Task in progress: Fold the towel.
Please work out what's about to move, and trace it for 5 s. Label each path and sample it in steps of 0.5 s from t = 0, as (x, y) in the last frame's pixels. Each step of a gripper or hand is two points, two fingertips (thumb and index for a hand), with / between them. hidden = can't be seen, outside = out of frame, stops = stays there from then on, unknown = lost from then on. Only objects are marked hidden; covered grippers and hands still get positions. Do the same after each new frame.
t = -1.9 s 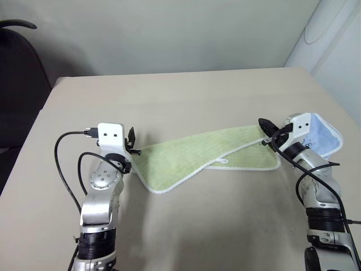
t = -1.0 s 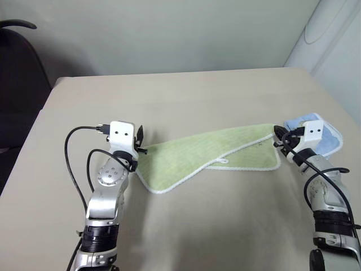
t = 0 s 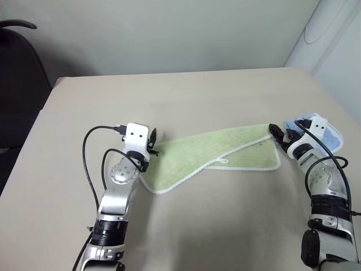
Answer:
green towel with white trim: (203, 154) (203, 154) (203, 154) (203, 154) (203, 154) (203, 154) (203, 154) (204, 154) (205, 154) (205, 154) (212, 150)
left gripper: (139, 128)/(156, 128) (139, 129)/(155, 128) (138, 129)/(155, 129) (138, 130)/(155, 130) (138, 131)/(155, 131) (139, 131)/(154, 132) (145, 133)/(154, 139) (157, 157)/(161, 176) (168, 177)/(167, 204) (165, 183)/(167, 188) (161, 147)/(163, 150)
right gripper: (270, 125)/(287, 129) (272, 127)/(290, 123) (274, 130)/(294, 118) (274, 138)/(289, 120) (272, 137)/(278, 125) (273, 134)/(272, 129) (274, 133)/(274, 128) (272, 133)/(271, 128) (270, 134)/(270, 129) (270, 134)/(270, 129) (276, 130)/(276, 125)

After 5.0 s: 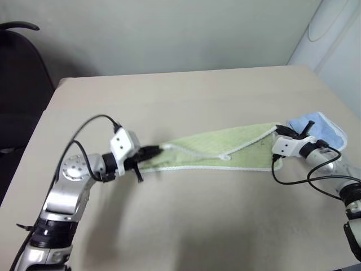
green towel with white trim: (212, 150) (211, 150) (211, 151) (209, 149) (200, 142) (197, 140) (198, 142) (200, 144) (202, 146) stops
left gripper: (161, 147)/(163, 150) (154, 160)/(157, 164) (148, 174)/(151, 177) (143, 169)/(145, 173) (134, 144)/(137, 145) (124, 140)/(141, 147) (127, 138)/(147, 149) (144, 140)/(162, 155) (157, 139)/(175, 156) (147, 136)/(167, 142) (144, 135)/(166, 137)
right gripper: (276, 130)/(276, 125) (283, 141)/(283, 136) (290, 152)/(290, 147) (289, 142)/(289, 138) (263, 120)/(265, 117) (264, 120)/(274, 99) (266, 115)/(281, 104) (260, 123)/(270, 126) (255, 128)/(263, 142) (253, 128)/(260, 138) (255, 129)/(261, 137)

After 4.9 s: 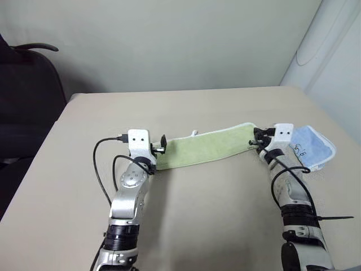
green towel with white trim: (202, 148) (203, 148) (203, 147) (202, 145) (203, 143) (205, 141) (196, 143) stops
left gripper: (142, 134)/(164, 134) (155, 140)/(174, 150) (161, 142)/(179, 157) (162, 142)/(179, 158) (162, 142)/(179, 158) (162, 142)/(179, 158) (162, 144)/(179, 159) (151, 147)/(170, 158) (146, 155)/(164, 158) (150, 154)/(160, 151) (153, 154)/(157, 148)
right gripper: (254, 128)/(259, 136) (261, 132)/(268, 143) (259, 131)/(266, 144) (257, 130)/(262, 140) (256, 125)/(259, 130) (253, 115)/(256, 114) (220, 151)/(222, 145) (224, 153)/(232, 139) (223, 141)/(227, 143) (220, 136)/(224, 139) (219, 132)/(223, 135)

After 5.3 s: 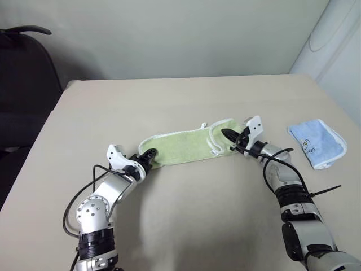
green towel with white trim: (196, 144) (193, 141) (208, 135) (222, 133) (221, 134) (221, 134) (220, 134) (220, 134) (220, 133) (220, 130) (221, 129)
left gripper: (153, 154)/(156, 149) (147, 145)/(149, 141) (184, 126)/(187, 121) (244, 121)/(246, 119) (238, 124)/(242, 119) (206, 112)/(213, 103) (166, 123)/(171, 115) (162, 134)/(167, 126) (165, 135)/(171, 127) (172, 135)/(177, 128) (182, 137)/(188, 130)
right gripper: (221, 130)/(225, 133) (225, 127)/(228, 130) (237, 119)/(241, 122) (258, 116)/(262, 119) (264, 119)/(268, 123) (253, 126)/(263, 119) (233, 143)/(248, 119) (221, 156)/(229, 131) (226, 140)/(228, 132) (236, 115)/(240, 113) (240, 114)/(249, 109)
human hand: outside outside outside outside outside outside (347, 236)/(347, 209) (352, 225)/(350, 197) (335, 230)/(333, 206) outside outside

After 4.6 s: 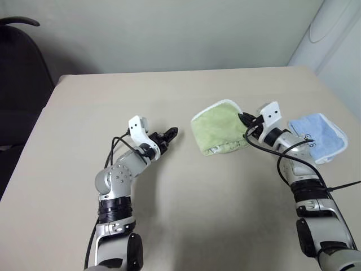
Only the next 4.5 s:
green towel with white trim: (221, 128) (222, 129) (223, 130) (225, 132) (230, 132) (226, 125) (222, 121) (220, 124) (205, 131) (182, 139)
left gripper: (172, 135)/(178, 128) (184, 138)/(190, 130) (196, 140)/(202, 132) (210, 141)/(217, 133) (220, 142)/(224, 137) (218, 133)/(221, 130) (214, 127)/(216, 124) (212, 130)/(214, 126) (196, 141)/(198, 138) (173, 152)/(176, 149)
right gripper: (238, 113)/(243, 112) (241, 114)/(251, 109) (243, 115)/(259, 105) (245, 115)/(266, 102) (247, 115)/(267, 102) (247, 114)/(268, 102) (246, 114)/(268, 102) (245, 117)/(266, 106) (242, 132)/(262, 122) (241, 149)/(261, 142)

